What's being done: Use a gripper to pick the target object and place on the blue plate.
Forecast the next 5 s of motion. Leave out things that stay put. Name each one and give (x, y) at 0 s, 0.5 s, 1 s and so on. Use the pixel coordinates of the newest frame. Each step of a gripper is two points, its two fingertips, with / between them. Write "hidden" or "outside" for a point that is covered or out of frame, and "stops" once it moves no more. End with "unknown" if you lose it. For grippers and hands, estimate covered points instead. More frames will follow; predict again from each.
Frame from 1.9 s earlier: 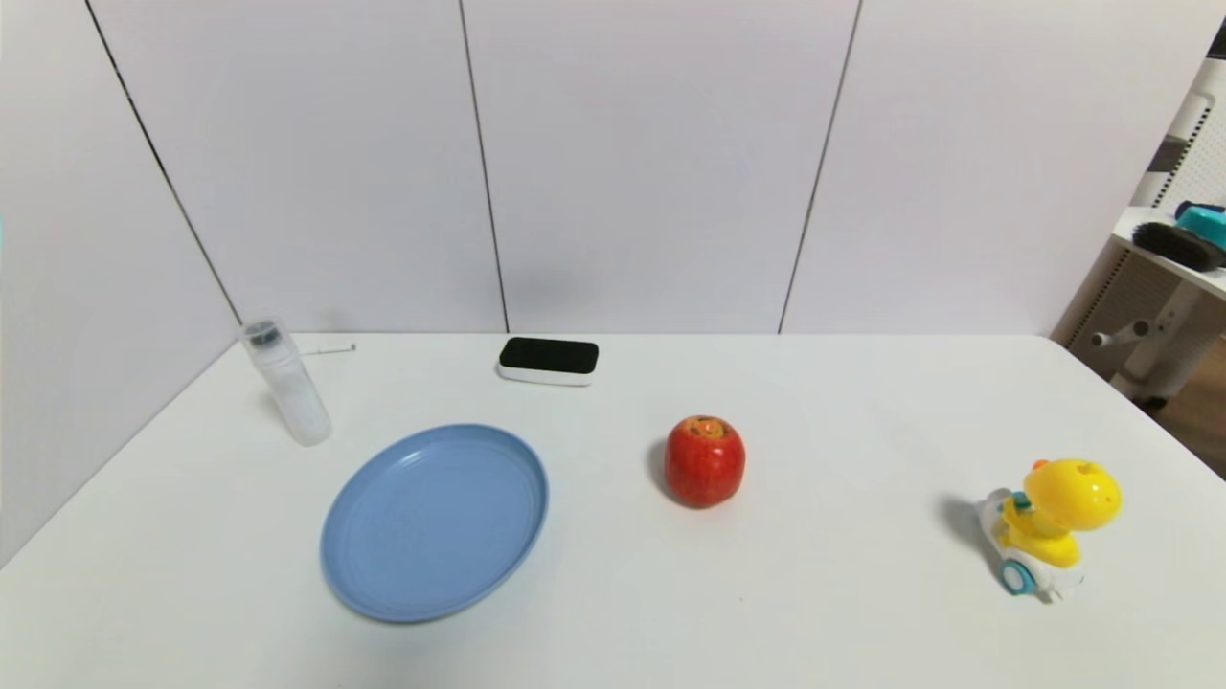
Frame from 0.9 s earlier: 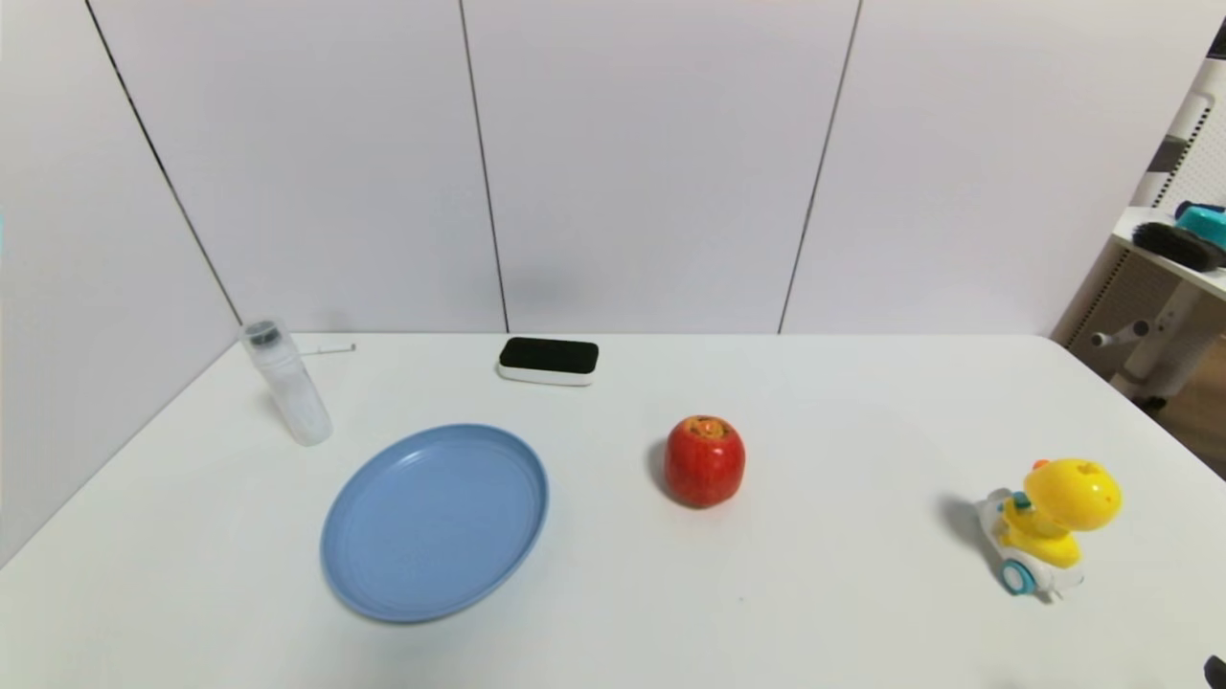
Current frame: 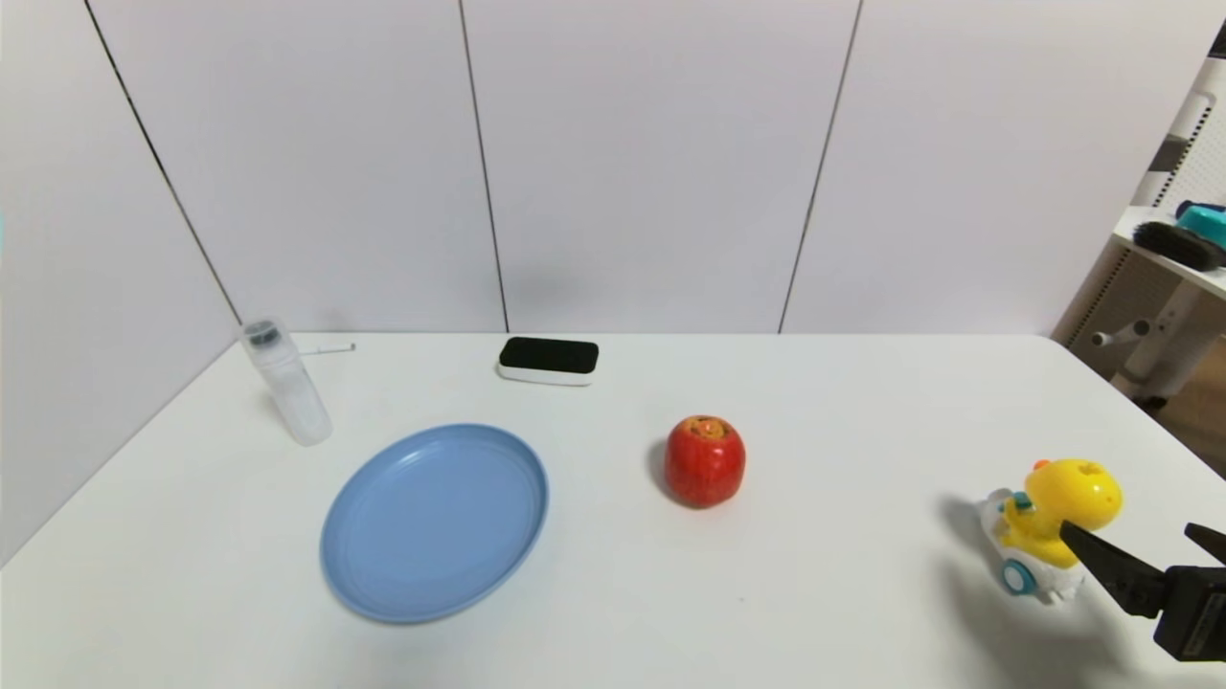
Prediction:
yellow duck toy on wheels: (1048, 526) (1048, 526) (1048, 526) (1048, 526) (1048, 526) (1048, 526) (1048, 526) (1048, 526) (1046, 525) (1020, 509) (1008, 502)
robot's right gripper: (1090, 537)/(1208, 537) (1098, 548)/(1216, 551) (1074, 563)/(1194, 565) (1037, 557)/(1157, 556) (1013, 545)/(1131, 543) (996, 535)/(1113, 532) (974, 513)/(1088, 510) (962, 506)/(1074, 503) (960, 495)/(1071, 493) (989, 502)/(1043, 501) (1006, 501)/(1026, 500)

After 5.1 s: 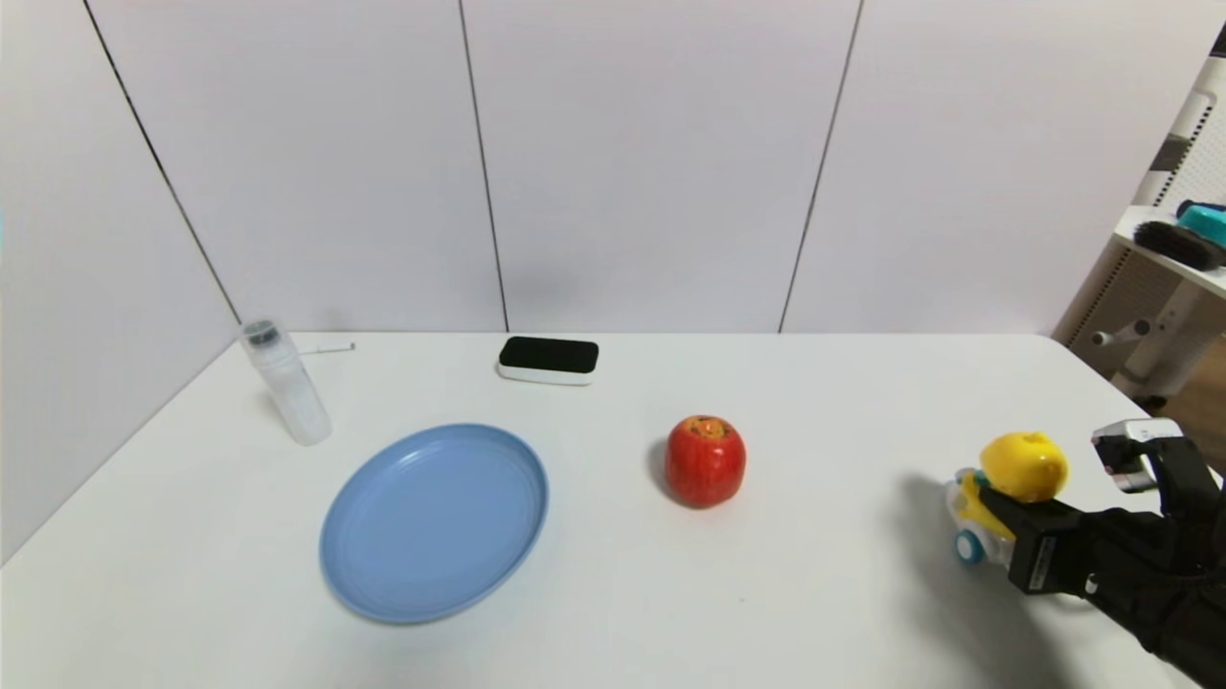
yellow duck toy on wheels: (1006, 501) (1022, 485) (1024, 443) (974, 346) (871, 288) (741, 273) (636, 290) (527, 366) (474, 419) (452, 454) (430, 489)
robot's right gripper: (1006, 500)/(1026, 500) (1021, 484)/(1041, 483) (1026, 445)/(1047, 444) (974, 349)/(994, 347) (864, 263)/(881, 260) (727, 260)/(741, 255) (629, 293)/(643, 287) (511, 353)/(526, 344) (443, 450)/(459, 436) (425, 484)/(440, 470) (417, 486)/(432, 472)

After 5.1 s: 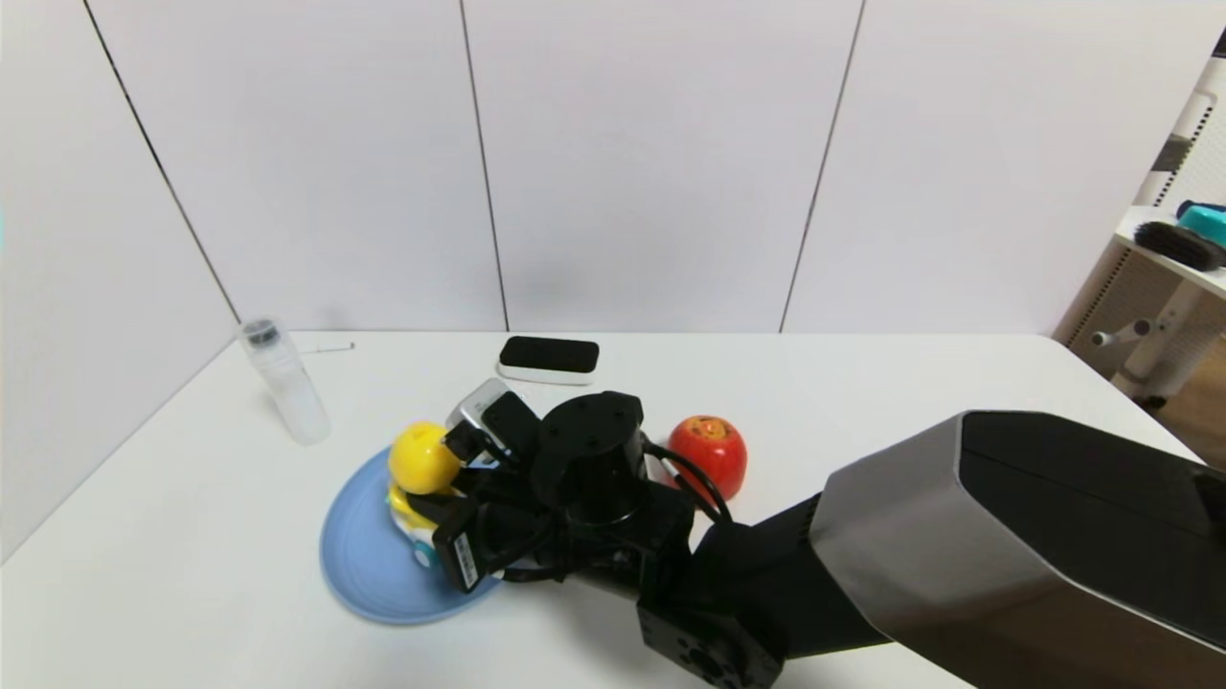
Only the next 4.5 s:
robot's right gripper: (417, 487)/(433, 473) (404, 503)/(454, 456) (450, 492)/(520, 427) (671, 425)/(741, 367) (1026, 403)/(1126, 371) outside (1173, 682)/outside outside outside outside

